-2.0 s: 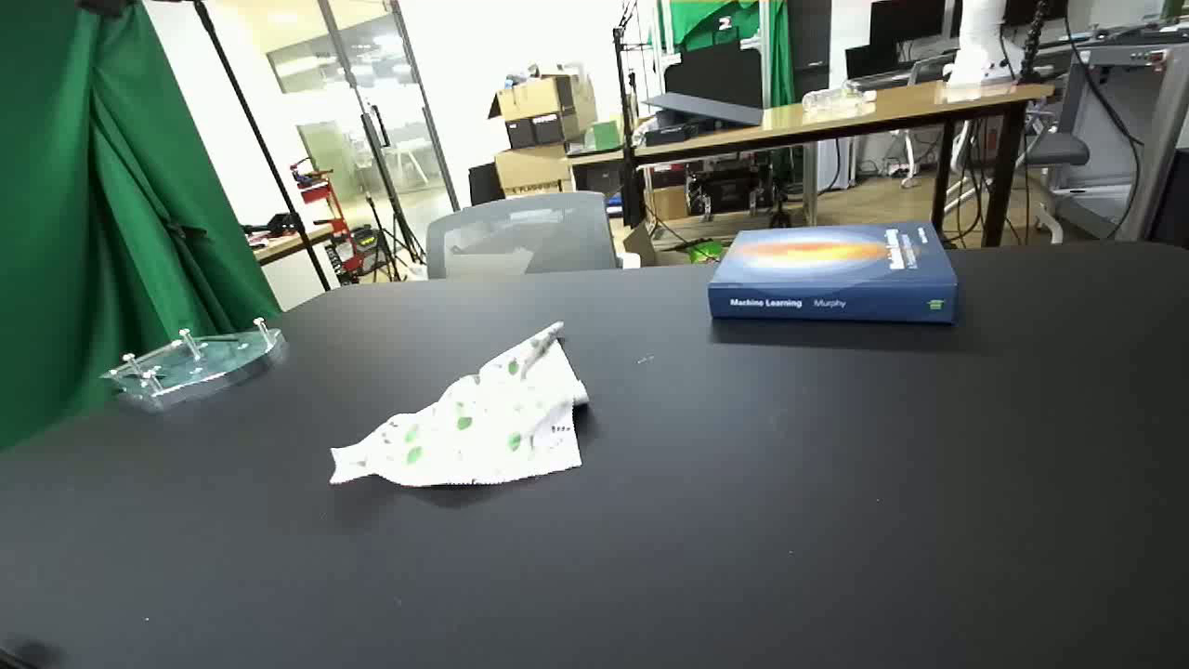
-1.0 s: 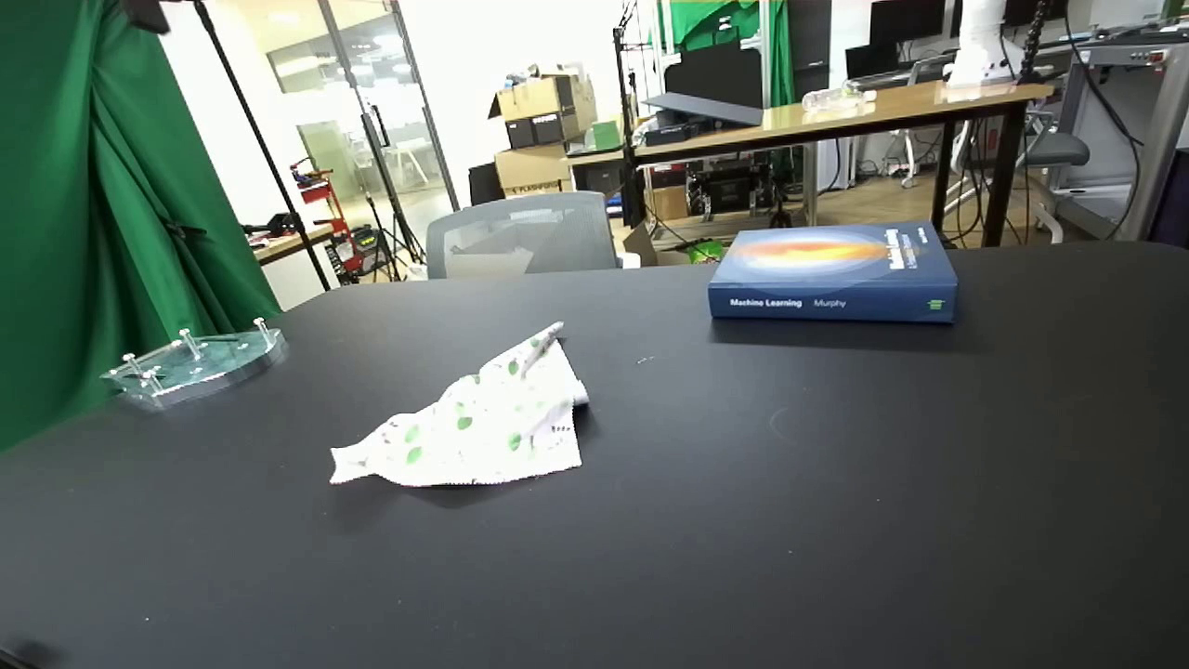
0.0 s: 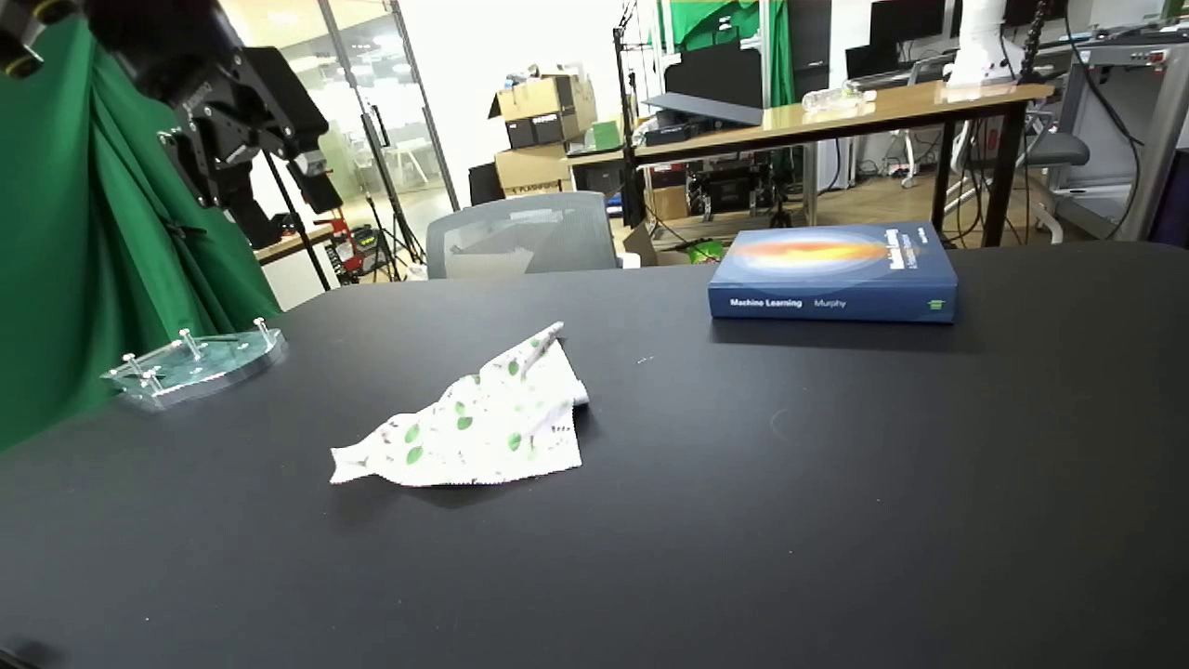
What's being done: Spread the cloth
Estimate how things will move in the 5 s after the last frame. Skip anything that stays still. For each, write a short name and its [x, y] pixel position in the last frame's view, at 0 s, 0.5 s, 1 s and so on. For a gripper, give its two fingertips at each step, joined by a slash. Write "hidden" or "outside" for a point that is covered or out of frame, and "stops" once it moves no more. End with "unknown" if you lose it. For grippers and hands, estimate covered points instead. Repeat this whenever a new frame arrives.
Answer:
gripper: [329, 208]/[272, 241] [320, 224]/[247, 242] [263, 328]/[153, 341] [287, 331]/[174, 356] [368, 382]/[246, 425] [411, 398]/[287, 444] [460, 441]/[330, 483] [511, 431]/[392, 458] [544, 449]/[451, 445] [535, 433]/[476, 419] [514, 444]/[495, 437]

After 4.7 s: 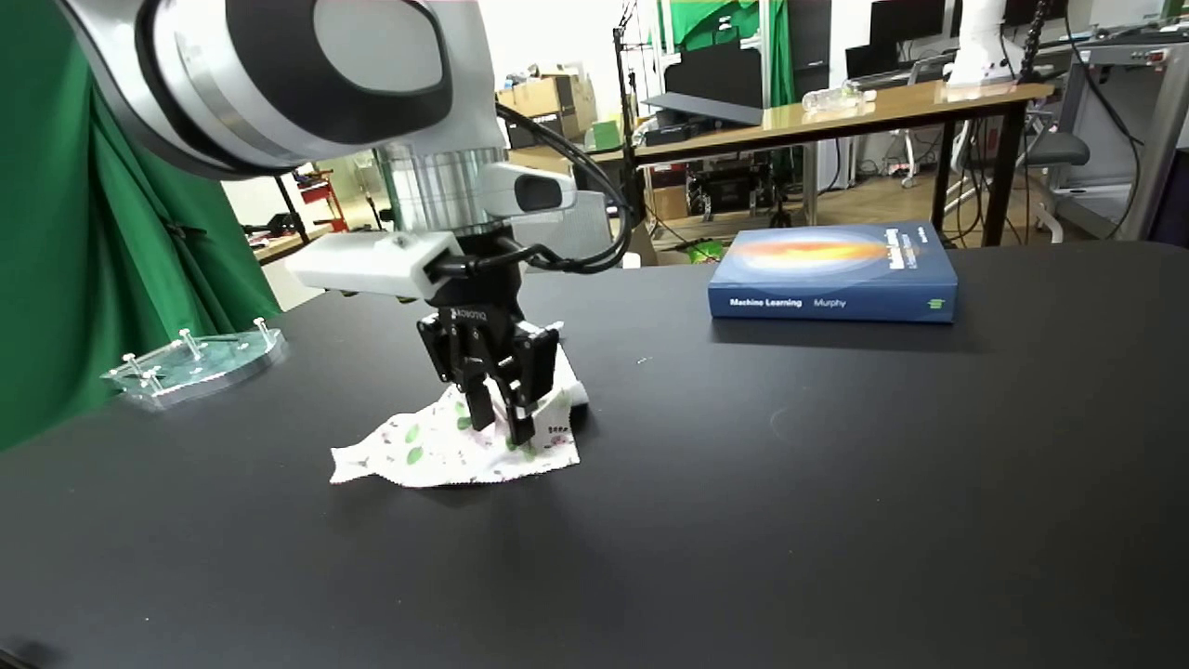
white leaf-patterned cloth: [481, 426] [478, 439] [474, 453] [469, 431] [464, 341] [458, 238] [446, 272] [462, 365] [495, 422] [537, 448] [576, 475]
gripper: [525, 437]/[485, 425] [503, 450]/[501, 449] [485, 478]/[484, 477] [472, 376]/[471, 376] [429, 201]/[428, 201] [406, 89]/[405, 90] [397, 121]/[396, 121] [433, 303]/[432, 303] [526, 396]/[525, 396] [661, 430]/[659, 429] [665, 436]/[622, 412]

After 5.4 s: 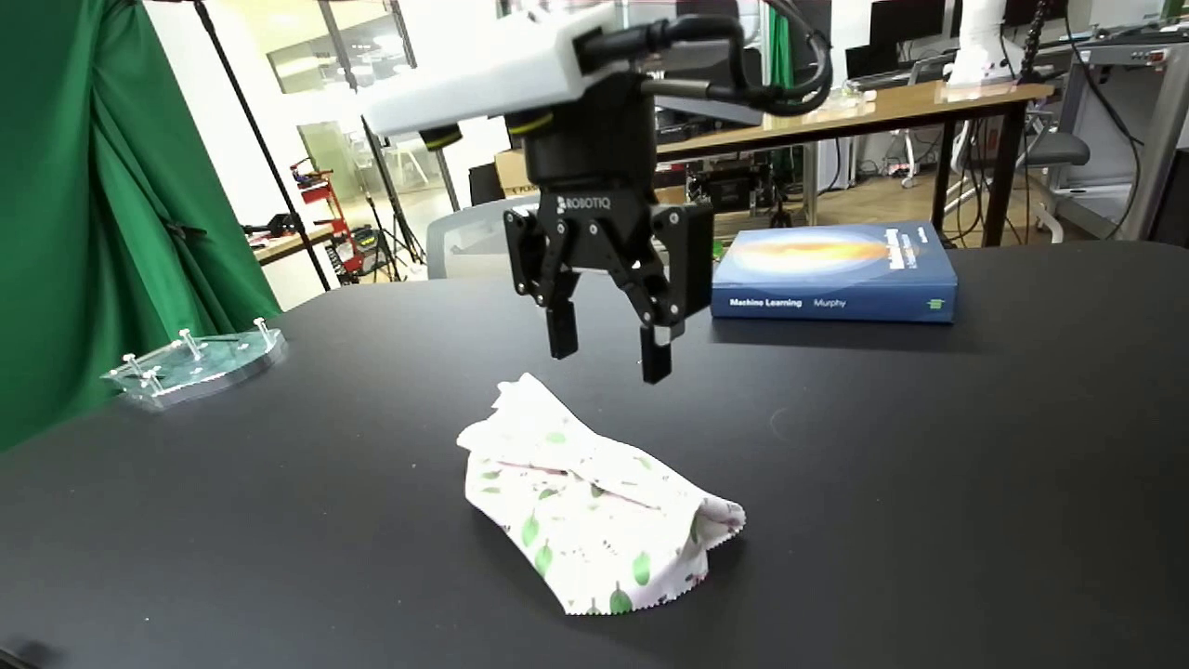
white leaf-patterned cloth: [589, 504] [589, 504] [589, 504] [589, 504] [587, 505] [606, 505] [631, 505] [656, 505] stops
gripper: [655, 376]/[570, 356] [599, 343]/[505, 333] [572, 412]/[476, 406] [564, 442]/[509, 439] [546, 438]/[543, 438] [565, 412]/[564, 412] [657, 369]/[656, 369] [727, 396]/[726, 395] [729, 416]/[685, 396] [657, 334]/[579, 323] [559, 360]/[484, 354]

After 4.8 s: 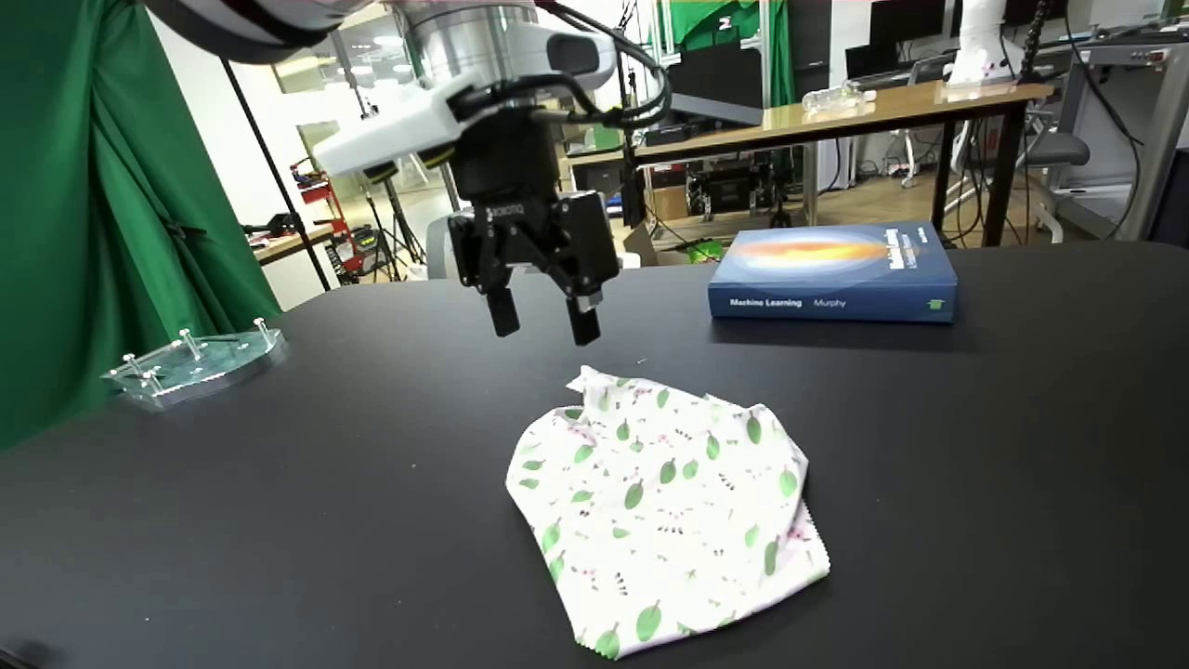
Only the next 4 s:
white leaf-patterned cloth: [665, 505] [665, 505] [665, 503] [664, 501] [663, 498] [605, 463] [549, 434] [528, 432] [526, 433]
gripper: [585, 340]/[511, 334] [544, 405]/[466, 397] [540, 465]/[469, 453] [530, 487]/[500, 481] [525, 462]/[524, 462] [498, 407]/[497, 407] [430, 392]/[428, 392] [405, 412]/[396, 413] [413, 371]/[355, 378]

